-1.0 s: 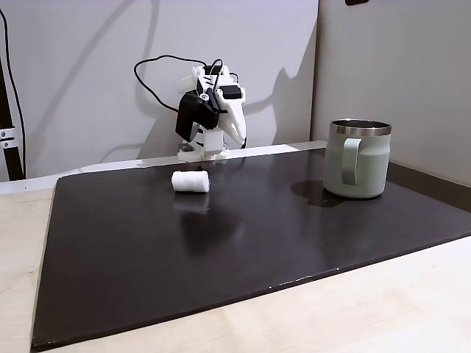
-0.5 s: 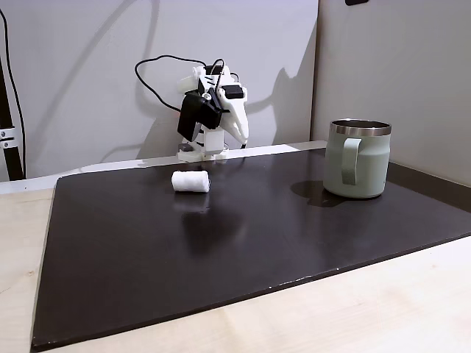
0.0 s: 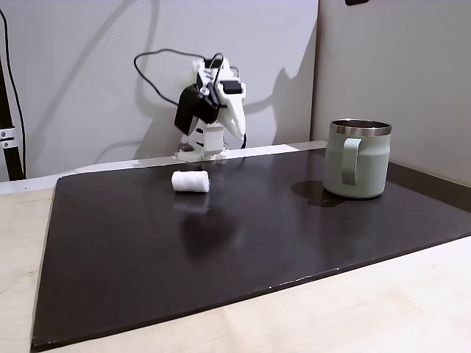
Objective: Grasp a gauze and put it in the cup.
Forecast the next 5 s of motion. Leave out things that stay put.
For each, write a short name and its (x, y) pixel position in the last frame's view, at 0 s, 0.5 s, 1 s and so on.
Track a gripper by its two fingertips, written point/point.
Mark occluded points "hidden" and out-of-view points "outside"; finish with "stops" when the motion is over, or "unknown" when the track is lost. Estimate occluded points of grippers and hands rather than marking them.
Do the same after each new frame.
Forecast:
white gauze roll: (191, 182) (191, 182) (191, 182) (191, 182) (191, 182) (191, 181) (190, 175) (195, 147) (215, 98) (284, 91) (345, 95)
white robot gripper: (243, 135)/(240, 140) (231, 94)/(225, 103) (206, 107)/(196, 112) (193, 136)/(185, 138) (187, 167)/(181, 165) (190, 188)/(184, 179) (194, 187)/(187, 178) (198, 157)/(193, 150) (218, 108)/(212, 104) (289, 99)/(279, 98) (358, 101)/(342, 103)

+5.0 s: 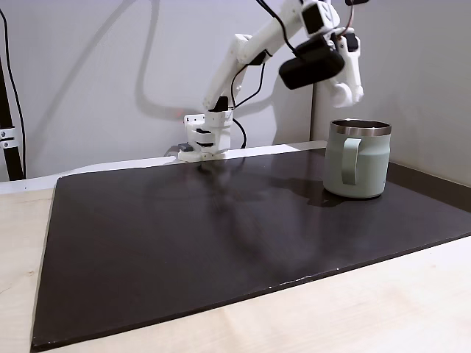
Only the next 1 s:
white robot gripper: (358, 101)/(342, 103) (364, 103)/(347, 110) (385, 91)/(350, 111)

